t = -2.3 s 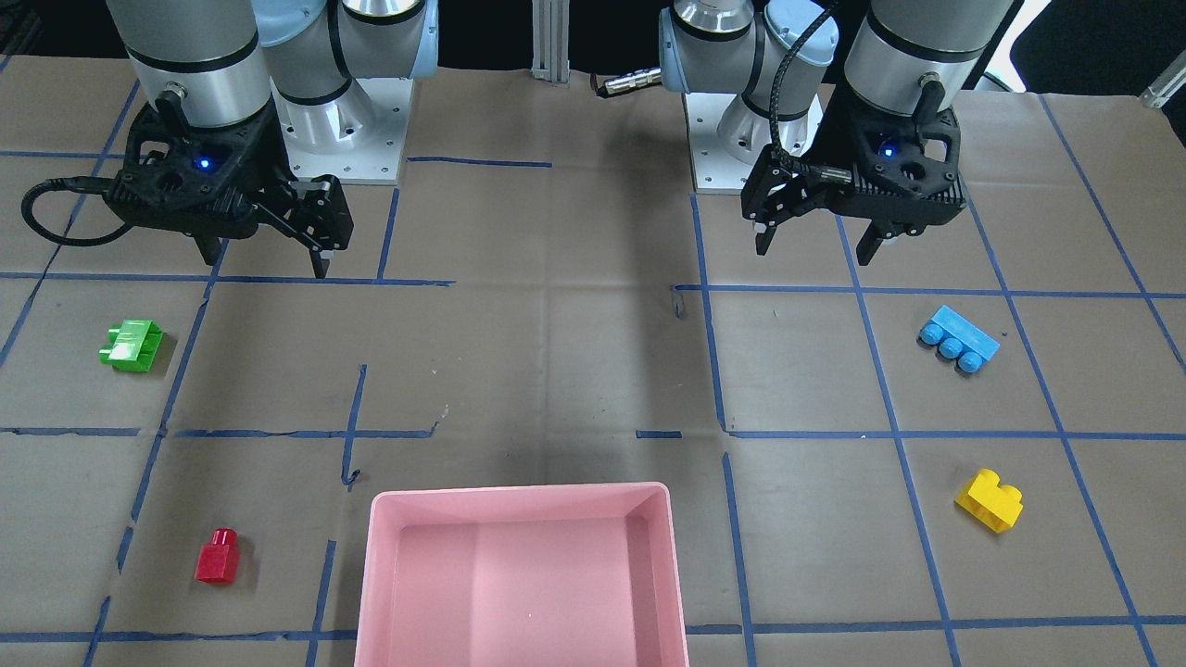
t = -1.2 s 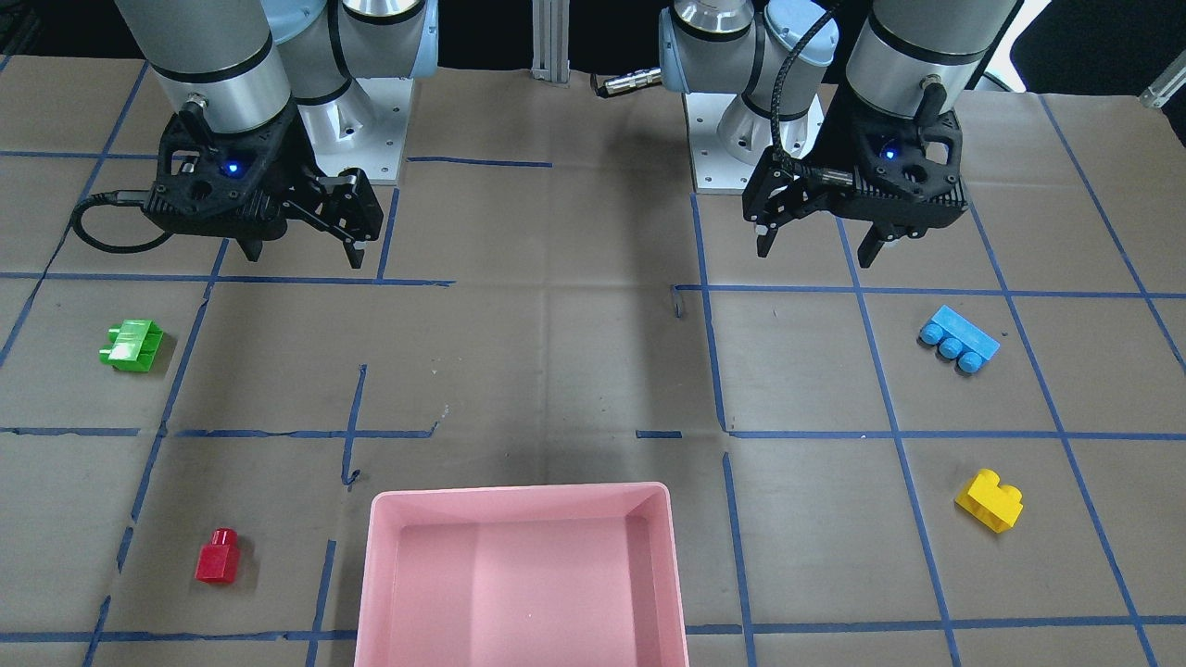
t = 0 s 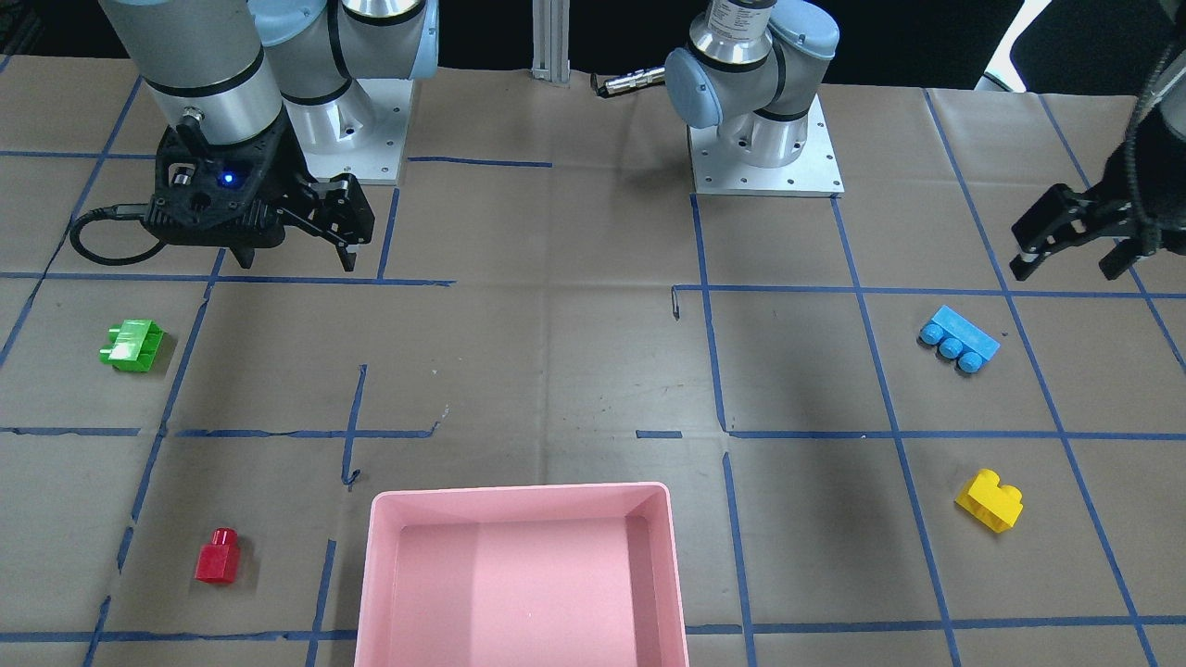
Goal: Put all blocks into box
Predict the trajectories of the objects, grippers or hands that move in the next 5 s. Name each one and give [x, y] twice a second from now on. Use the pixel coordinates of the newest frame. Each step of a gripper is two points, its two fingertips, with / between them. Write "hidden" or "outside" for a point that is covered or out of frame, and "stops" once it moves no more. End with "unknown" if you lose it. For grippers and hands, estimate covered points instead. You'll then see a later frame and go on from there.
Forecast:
green block: [132, 345] [132, 345] [132, 345] [132, 345] [132, 345] [132, 345] [132, 345] [132, 345] [131, 345] [130, 346] [107, 329]
robot's left gripper: [1102, 273]/[1020, 275] [1133, 259]/[1076, 281] [1098, 253]/[1064, 292] [1051, 277]/[1020, 315] [1013, 306]/[983, 342] [999, 335]/[971, 370] [993, 339]/[966, 373] [985, 337]/[957, 370] [976, 344]/[956, 367] [970, 354]/[960, 366] [966, 357]/[964, 360]
robot's right gripper: [341, 264]/[248, 261] [204, 246]/[108, 246] [120, 252]/[31, 251] [132, 283]/[52, 284] [143, 293]/[73, 292] [136, 319]/[70, 316] [147, 338]/[83, 335] [156, 342]/[92, 339] [161, 342]/[99, 339] [153, 337]/[102, 334] [118, 322]/[111, 322]

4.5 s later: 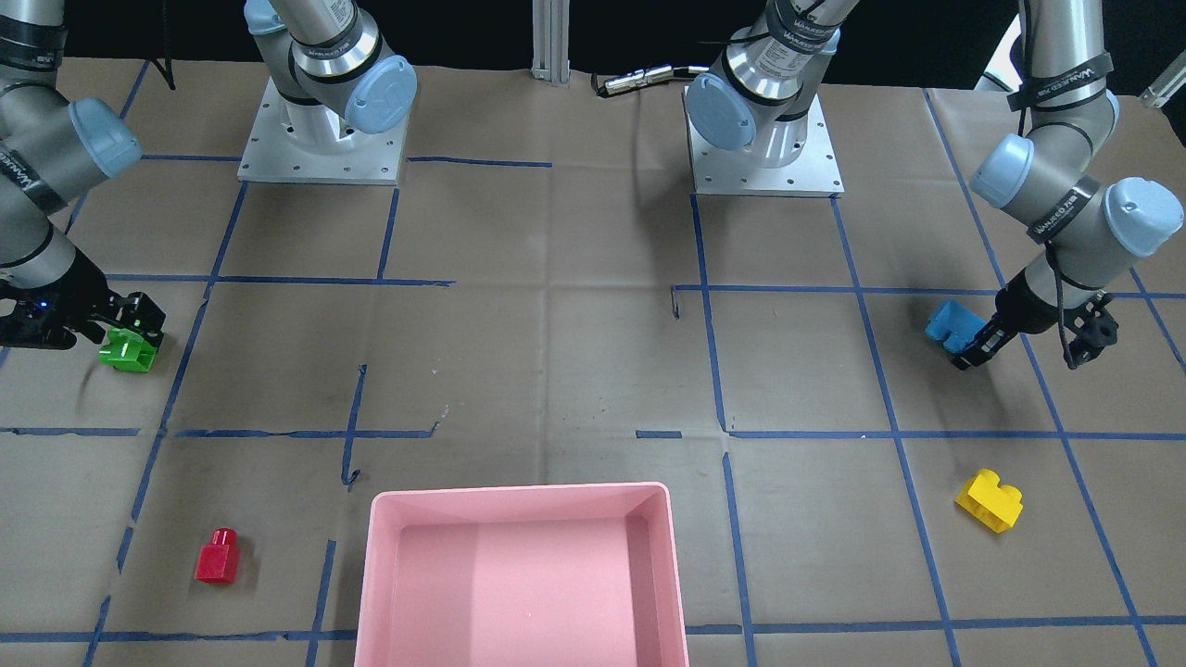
green block: [130, 346] [107, 329] [52, 314] hidden hidden hidden [302, 560] [469, 597] [571, 621] stops
blue block: [960, 333] [958, 330] [990, 330] [1033, 335] [998, 382] [888, 461] [782, 527] [680, 578] [617, 610] stops
robot's left gripper: [970, 354]/[960, 366] [966, 357]/[964, 360] [985, 361]/[983, 364] [1054, 366]/[1050, 369] [1050, 404]/[1045, 406] [956, 495]/[949, 496] [724, 568]/[716, 569] [622, 587]/[611, 589] [642, 583]/[575, 594] [700, 575]/[612, 594] [900, 553]/[820, 584]
robot's right gripper: [153, 337]/[102, 333] [118, 322]/[110, 322] [83, 305]/[76, 305] outside outside [125, 461]/[115, 463] [320, 576]/[310, 579] [459, 586]/[412, 595] [470, 569]/[389, 583] [317, 552]/[228, 562] [209, 544]/[111, 565]

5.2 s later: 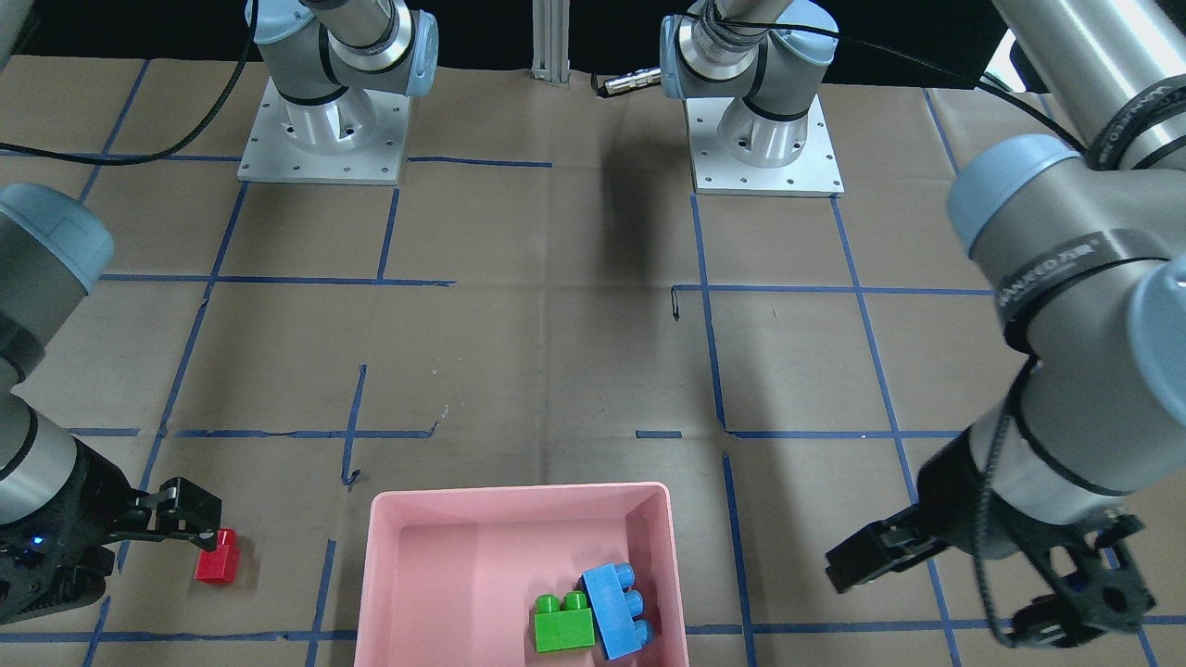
red block: [219, 558] [219, 558] [209, 561] [193, 566] [177, 572] [266, 568] [374, 563] [474, 557] [472, 547] stops
yellow block: hidden [990, 500] [990, 500] [990, 500] [990, 500] [989, 500] [988, 500] [988, 501] [993, 507] [1001, 512] [1020, 515]
robot's left gripper: [975, 540]/[903, 575] [1124, 524]/[1073, 564] [1096, 478]/[1061, 528] [1056, 437]/[1021, 487] [1036, 465]/[1003, 513] [1009, 479]/[976, 525] [1000, 476]/[967, 521] [995, 477]/[965, 518] [993, 485]/[973, 512] [994, 492]/[979, 510] [991, 499]/[988, 502]
robot's right gripper: [219, 543]/[127, 564] [246, 544]/[166, 560] [251, 546]/[175, 560] [240, 549]/[201, 556] [215, 557]/[185, 562] [155, 548]/[119, 552] [305, 526]/[271, 524] [497, 549]/[467, 542] [539, 557]/[495, 546] [504, 561]/[426, 543] [346, 428]/[265, 413]

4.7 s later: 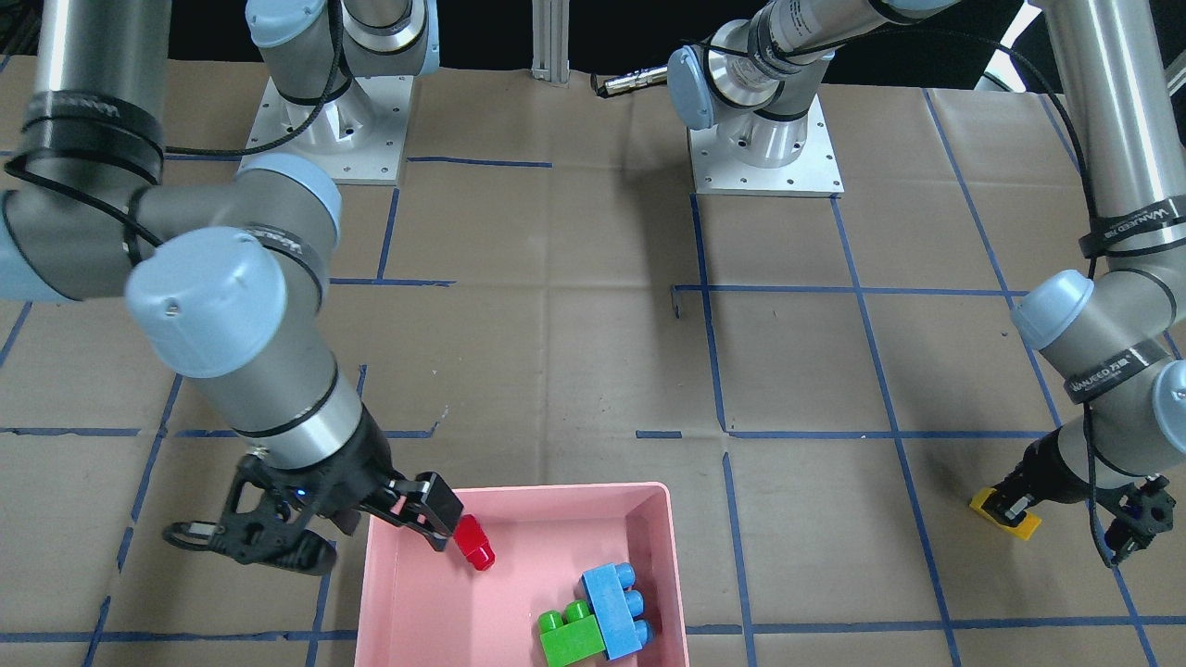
yellow block: [1004, 513] [1029, 516] [1053, 519] [932, 556] [812, 589] [745, 591] [678, 592] [639, 591] stops
robot's left gripper: [993, 496]/[983, 508] [994, 497]/[991, 500] [1041, 507]/[1038, 510] [1011, 550]/[1005, 553] [789, 565]/[782, 566] [641, 569]/[632, 570] [651, 593]/[589, 596] [722, 593]/[630, 601] [862, 498]/[771, 514] [865, 331]/[775, 338] [850, 287]/[761, 291]
robot's right gripper: [448, 540]/[367, 523] [313, 378]/[226, 370] [292, 281]/[197, 284] [330, 243]/[236, 244] [350, 249]/[255, 246] [351, 256]/[255, 252] stops

